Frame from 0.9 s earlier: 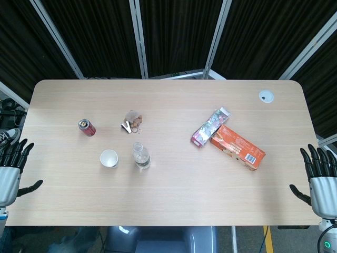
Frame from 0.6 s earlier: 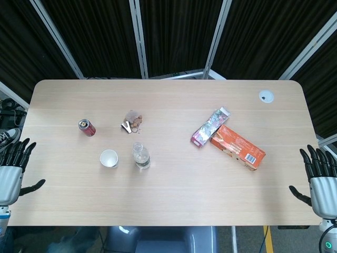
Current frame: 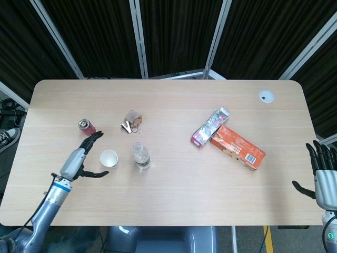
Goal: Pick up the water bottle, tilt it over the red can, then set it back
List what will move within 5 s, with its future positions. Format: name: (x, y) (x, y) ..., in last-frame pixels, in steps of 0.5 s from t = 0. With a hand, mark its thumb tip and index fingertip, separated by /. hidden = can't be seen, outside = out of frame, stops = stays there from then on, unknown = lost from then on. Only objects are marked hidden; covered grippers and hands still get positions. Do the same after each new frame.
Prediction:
clear plastic water bottle: (141, 156) (141, 156) (141, 156) (142, 156) (145, 158) (149, 157) (133, 141) (92, 136) (80, 143) (77, 147) (76, 143)
left robot hand: (108, 172)/(103, 133) (135, 169)/(134, 133) (144, 171)/(144, 136) (148, 170)/(148, 136) (152, 171)/(154, 148) (156, 166)/(159, 154) (142, 150)/(144, 139) (101, 144)/(104, 132) (88, 151)/(90, 137) (82, 155)/(84, 139) (79, 153)/(85, 135)
right robot hand: (293, 182)/(307, 143) (300, 180)/(316, 143) (301, 179)/(316, 142) (300, 178)/(315, 140) (299, 177)/(315, 139) (299, 177)/(314, 140) (297, 179)/(312, 141) (292, 181)/(305, 142) stops

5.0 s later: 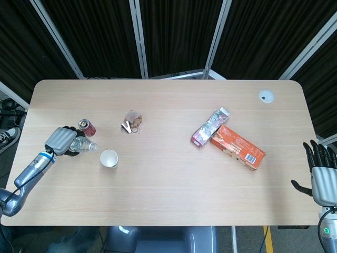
clear plastic water bottle: (76, 143) (76, 143) (74, 139) (76, 138) (78, 139) (82, 141) (102, 134) (148, 155) (159, 165) (158, 170) (158, 171)
left robot hand: (79, 153)/(85, 135) (77, 153)/(86, 136) (75, 149)/(85, 133) (77, 148)/(87, 132) (80, 149)/(88, 132) (84, 150)/(90, 132) (113, 143)/(116, 131) (156, 166)/(160, 154) (166, 174)/(169, 163) (166, 181)/(171, 162) (160, 182)/(164, 149)

